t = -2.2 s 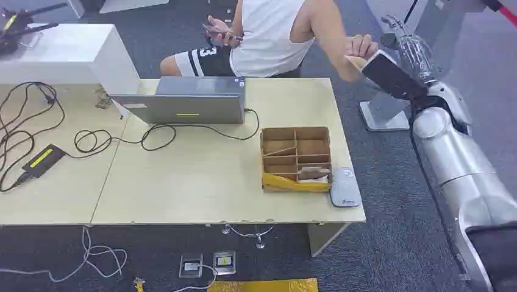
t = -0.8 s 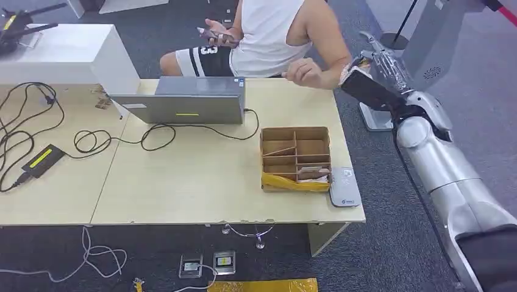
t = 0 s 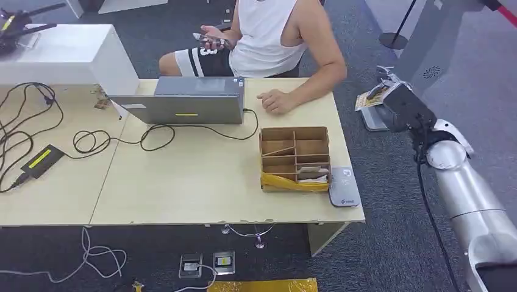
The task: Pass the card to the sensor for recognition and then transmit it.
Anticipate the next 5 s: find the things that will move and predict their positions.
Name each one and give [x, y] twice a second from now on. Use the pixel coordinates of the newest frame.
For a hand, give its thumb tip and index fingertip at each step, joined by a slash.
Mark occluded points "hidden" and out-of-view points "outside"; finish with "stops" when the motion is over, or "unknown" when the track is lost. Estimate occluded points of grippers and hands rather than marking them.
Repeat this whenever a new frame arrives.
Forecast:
yellow card: [370, 99] [362, 130] [355, 162] [346, 181] [340, 188] [354, 179] [368, 170] [362, 179] hidden hidden [361, 182]
robot hand: [375, 98]/[369, 97] [367, 131]/[361, 127] [359, 164]/[354, 158] [352, 183]/[347, 175] [346, 190]/[342, 180] [357, 181]/[355, 171] [368, 173]/[366, 162] [362, 181]/[360, 170] [358, 185]/[356, 174] stops

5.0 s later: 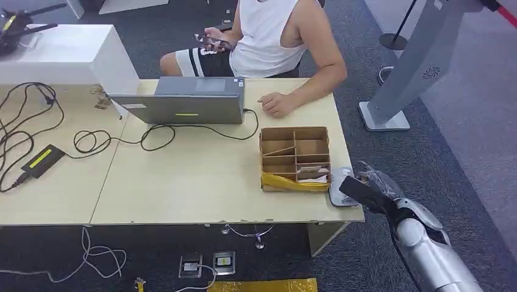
yellow card: [361, 182] [370, 166] [379, 150] [390, 93] [382, 67] [359, 80] [336, 88] [292, 99] [272, 104] stops
robot hand: [360, 185]/[358, 174] [370, 169]/[367, 158] [379, 154]/[377, 141] [390, 97]/[389, 81] [381, 71]/[381, 55] [360, 84]/[358, 71] [353, 87]/[348, 65] [322, 96]/[323, 53] [303, 123]/[309, 71] [300, 156]/[305, 106] [302, 175]/[307, 126]
human hand on the left: [205, 30]/[203, 44] [206, 30]/[203, 44] [206, 30]/[203, 44] [208, 31]/[203, 44] [210, 28]/[204, 40] [211, 21]/[207, 35] [208, 23]/[204, 36] [208, 28]/[205, 40] [207, 31]/[205, 43] stops
human hand on the right: [265, 102]/[258, 101] [265, 102]/[258, 101] [265, 102]/[258, 102] [265, 102]/[258, 101] [295, 99]/[294, 96] [343, 94]/[352, 89] [329, 93]/[332, 86] [299, 103]/[297, 97] [287, 112]/[283, 111] [287, 115]/[282, 119] [288, 117]/[281, 122]

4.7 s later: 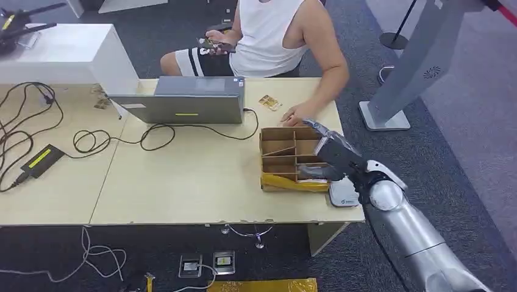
brownish card: [311, 173] [311, 173] [311, 173] [311, 173] [311, 173] [311, 173] [311, 170] [311, 167] [311, 162] [317, 146] [344, 99]
robot hand: [299, 169]/[304, 120] [305, 180]/[309, 131] [317, 175]/[321, 129] [314, 174]/[314, 131] [311, 174]/[307, 134] [308, 173]/[300, 136] [310, 171]/[305, 143] [312, 168]/[310, 150] [313, 165]/[311, 152] [318, 148]/[320, 138] [348, 101]/[348, 89]
human hand on the right: [288, 116]/[281, 122] [288, 117]/[281, 123] [288, 117]/[281, 123] [288, 117]/[281, 123] [288, 117]/[281, 123] [288, 117]/[281, 123] [288, 117]/[281, 123] [288, 117]/[281, 123] [288, 117]/[280, 123] [288, 116]/[281, 121] [301, 110]/[299, 102]

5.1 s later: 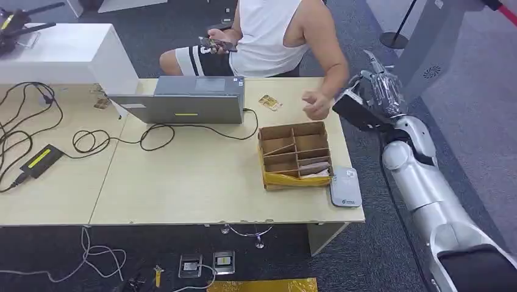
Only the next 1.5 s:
brownish card: [351, 88] [354, 78] [350, 92] [343, 107]
robot hand: [355, 90]/[354, 78] [358, 79]/[358, 65] [366, 85]/[368, 70] [377, 85]/[382, 69]
human hand on the right: [305, 109]/[303, 98] [327, 104]/[338, 85] [335, 105]/[348, 94] [343, 109]/[349, 100]

